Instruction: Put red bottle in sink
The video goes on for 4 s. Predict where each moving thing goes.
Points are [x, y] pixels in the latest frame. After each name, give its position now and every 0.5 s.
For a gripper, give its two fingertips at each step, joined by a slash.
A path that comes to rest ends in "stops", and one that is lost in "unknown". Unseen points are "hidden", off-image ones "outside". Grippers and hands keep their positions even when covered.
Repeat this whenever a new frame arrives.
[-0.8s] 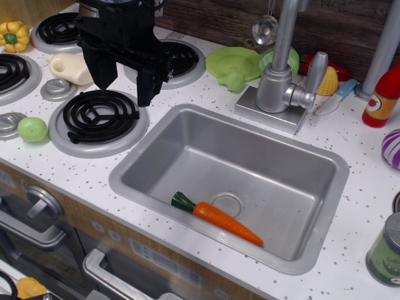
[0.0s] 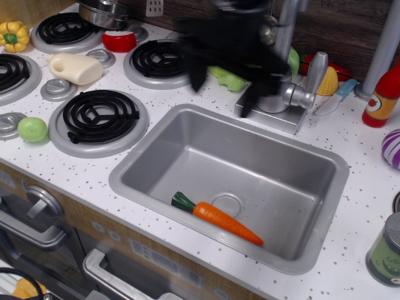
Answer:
red ketchup bottle: [384, 96] [384, 96] [384, 96] [384, 96] [384, 96] [384, 96] [375, 97] [356, 82] [314, 116]
black robot gripper: [196, 91]/[244, 117] [319, 79]/[364, 104] [361, 62]/[396, 86] [376, 61]/[399, 83] [385, 67]/[399, 88] [389, 62]/[399, 78] [382, 66]/[397, 77] [368, 55]/[386, 65] [320, 88]/[340, 97]

